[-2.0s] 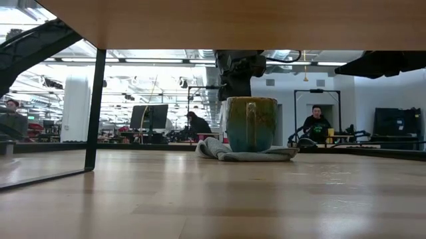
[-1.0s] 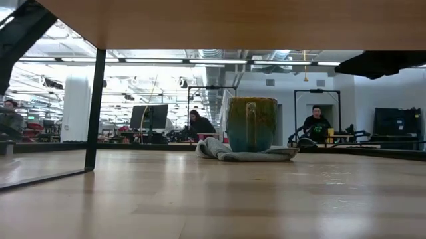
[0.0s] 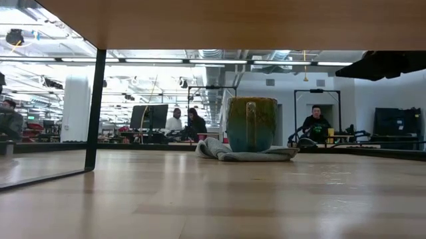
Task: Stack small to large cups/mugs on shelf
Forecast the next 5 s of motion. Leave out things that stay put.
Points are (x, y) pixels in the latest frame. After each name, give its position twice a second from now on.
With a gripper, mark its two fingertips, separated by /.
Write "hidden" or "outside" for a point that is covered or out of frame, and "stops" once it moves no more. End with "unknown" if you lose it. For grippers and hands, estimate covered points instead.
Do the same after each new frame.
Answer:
robot's left gripper: (212, 9)/outside (172, 21)/(171, 10) (148, 61)/(147, 52) (140, 75)/(140, 67) (139, 74)/(138, 66) (138, 75)/(139, 69) (137, 83)/(138, 77) stops
robot's right gripper: (341, 74)/(336, 77) (337, 66)/(333, 71) (316, 46)/(315, 52) (288, 65)/(291, 68) (273, 80)/(273, 82) (253, 68)/(254, 71) (255, 82)/(252, 85) (249, 78)/(247, 82) (246, 95)/(244, 98) (246, 99)/(244, 101) (241, 89)/(239, 91)

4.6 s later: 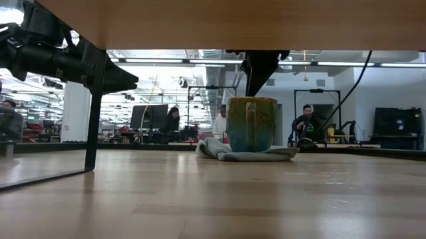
robot's right gripper: (246, 99)/(244, 101) (243, 91)/(241, 92) (243, 92)/(242, 94) (240, 91)/(241, 93) (243, 91)/(244, 95) (242, 90)/(243, 95) (243, 87)/(244, 95) (245, 92)/(244, 99) (242, 106)/(241, 110) (242, 106)/(243, 110) (244, 119)/(244, 121)

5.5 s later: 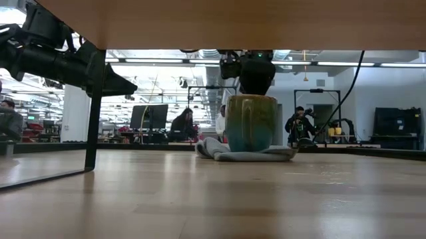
brown and teal ceramic mug: (251, 123) (263, 112) (277, 82) (287, 47) hidden hidden hidden hidden hidden hidden hidden
gray cloth: (244, 152) (254, 152) (260, 152) stops
robot's left gripper: (134, 90)/(136, 88) (134, 90)/(136, 88) (134, 91)/(136, 88) (133, 93)/(135, 91) (131, 98)/(134, 95) (128, 107)/(131, 103) (127, 108)/(131, 103) (120, 121)/(124, 116) (131, 100)/(134, 95) (130, 103)/(133, 98) (130, 103)/(133, 98)
robot's right gripper: (243, 120)/(243, 121) (252, 120)/(252, 120) (265, 83)/(265, 84) (294, 21)/(294, 23) outside outside outside outside outside outside outside

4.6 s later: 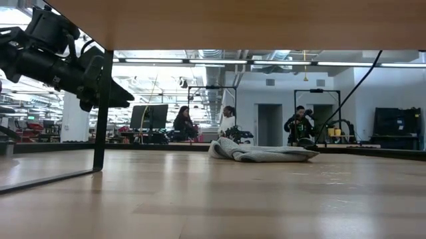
robot's left gripper: (130, 103)/(133, 98) (129, 104)/(132, 99) (128, 108)/(131, 103) (127, 110)/(130, 105) (127, 110)/(130, 105) (128, 107)/(131, 101) (138, 74)/(134, 64) (136, 56)/(129, 45) (134, 48)/(127, 38) (136, 51)/(130, 43) (134, 44)/(129, 37)
robot's right gripper: outside outside outside outside outside outside outside outside outside outside (343, 9)/(341, 11)

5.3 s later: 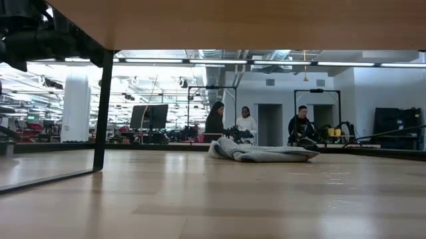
robot's left gripper: (130, 40)/(126, 33) (127, 54)/(124, 48) (120, 61)/(118, 56) (117, 69)/(115, 64) (117, 72)/(114, 67) (117, 72)/(114, 67) (117, 73)/(114, 67) (117, 73)/(114, 67) (117, 73)/(114, 67) (117, 77)/(114, 71) (117, 77)/(115, 70)
robot's right gripper: (339, 13)/(338, 15) (325, 35)/(325, 36) (321, 54)/(322, 55) (321, 57)/(321, 58) (324, 67)/(324, 68) (330, 70)/(330, 72) (331, 75)/(331, 76) (324, 78)/(324, 79) (322, 93)/(323, 94) (321, 97)/(322, 99) (321, 97)/(322, 99)

